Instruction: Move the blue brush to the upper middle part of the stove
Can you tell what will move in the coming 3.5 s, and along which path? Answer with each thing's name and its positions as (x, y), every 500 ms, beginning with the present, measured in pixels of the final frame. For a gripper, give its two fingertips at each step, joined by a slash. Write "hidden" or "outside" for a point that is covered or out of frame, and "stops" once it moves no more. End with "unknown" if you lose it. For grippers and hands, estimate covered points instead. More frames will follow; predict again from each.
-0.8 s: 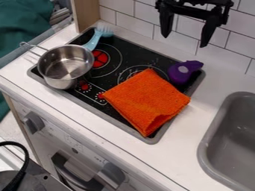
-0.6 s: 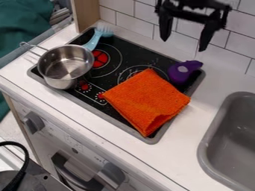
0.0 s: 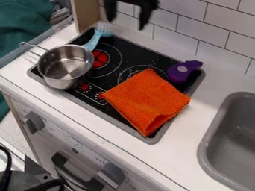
blue brush: (97, 37) (97, 37) (96, 36) (95, 36) (97, 26) (109, 26) (125, 42) (137, 56)
black robot gripper: (110, 22)/(141, 30) (85, 19)/(110, 27) (87, 32)/(112, 39) (89, 37)/(111, 43) (92, 25)/(113, 31) (104, 22)/(127, 27) (118, 35)/(143, 41) (129, 47)/(157, 52)

